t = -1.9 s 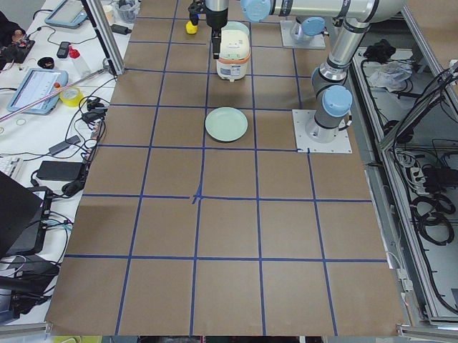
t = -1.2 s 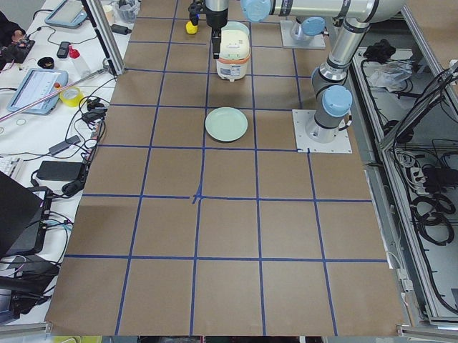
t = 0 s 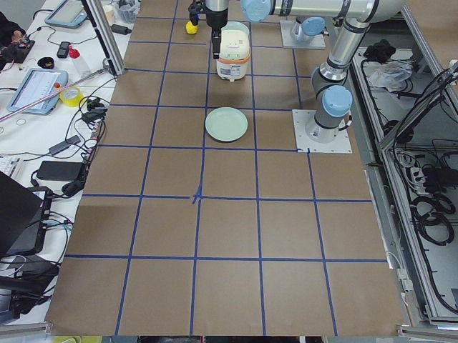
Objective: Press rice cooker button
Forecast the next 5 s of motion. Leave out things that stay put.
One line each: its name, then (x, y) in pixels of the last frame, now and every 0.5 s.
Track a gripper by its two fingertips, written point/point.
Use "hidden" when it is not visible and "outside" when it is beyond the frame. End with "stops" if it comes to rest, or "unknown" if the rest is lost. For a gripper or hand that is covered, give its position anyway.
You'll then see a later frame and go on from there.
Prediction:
robot's right gripper: outside outside outside outside outside outside outside (221, 0)/outside (228, 12)/(228, 12) (229, 19)/(229, 19) (228, 28)/(228, 28)

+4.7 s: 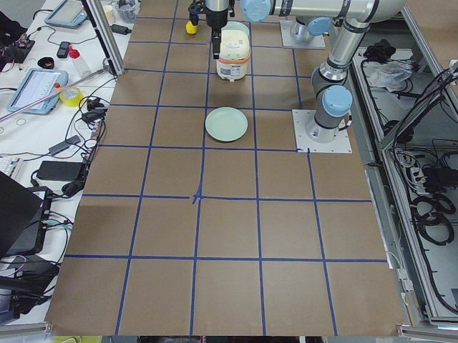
white rice cooker lid: (234, 44) (234, 44) (234, 44) (234, 44) (234, 44) (234, 44) (234, 43) (235, 40) (235, 37) stops
robot's right gripper: (229, 21)/(229, 21) (229, 30)/(229, 30) (229, 33)/(229, 33) (229, 34)/(229, 34) (229, 35)/(229, 35) (229, 36)/(229, 36) (229, 36)/(229, 36) (225, 32)/(226, 31) (217, 16)/(222, 10) (217, 1)/outside outside

